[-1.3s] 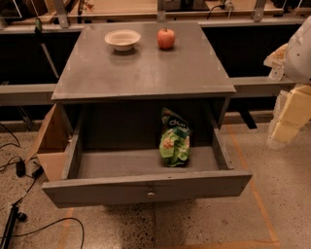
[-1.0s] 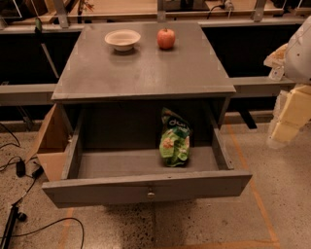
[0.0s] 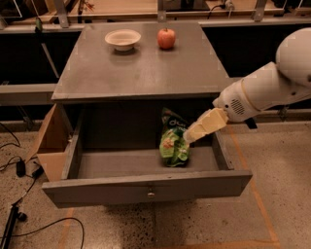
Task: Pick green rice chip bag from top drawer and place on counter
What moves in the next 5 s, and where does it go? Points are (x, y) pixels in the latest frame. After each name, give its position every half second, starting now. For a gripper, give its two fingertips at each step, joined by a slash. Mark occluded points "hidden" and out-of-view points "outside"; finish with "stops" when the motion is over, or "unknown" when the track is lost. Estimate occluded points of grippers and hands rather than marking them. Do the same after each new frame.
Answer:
green rice chip bag: (175, 138) (175, 138) (175, 138) (175, 138) (175, 138) (172, 140) (177, 143) (187, 143) (205, 125) (227, 100) (234, 93)
robot gripper with cream fingers: (186, 138)/(214, 102) (165, 136)/(196, 106) (158, 136)/(188, 111) (158, 138)/(185, 116) (157, 140)/(183, 122) (158, 137)/(173, 126) (169, 137)/(177, 129) (182, 135)/(189, 126) (204, 115)/(210, 107) (229, 89)/(233, 82) (237, 81)/(241, 73)

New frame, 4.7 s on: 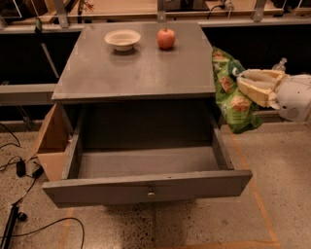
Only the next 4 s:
green rice chip bag: (234, 92) (227, 86) (208, 65) (179, 62) (163, 60) (158, 61) (156, 62) (159, 68) (160, 68)
robot gripper with cream fingers: (238, 81)/(241, 73) (231, 73)/(234, 66) (212, 50)/(215, 43) (181, 46)/(183, 41) (163, 44)/(166, 39) (158, 46)/(161, 41) (155, 47)/(158, 42) (158, 64)/(181, 30) (172, 66)/(209, 21)

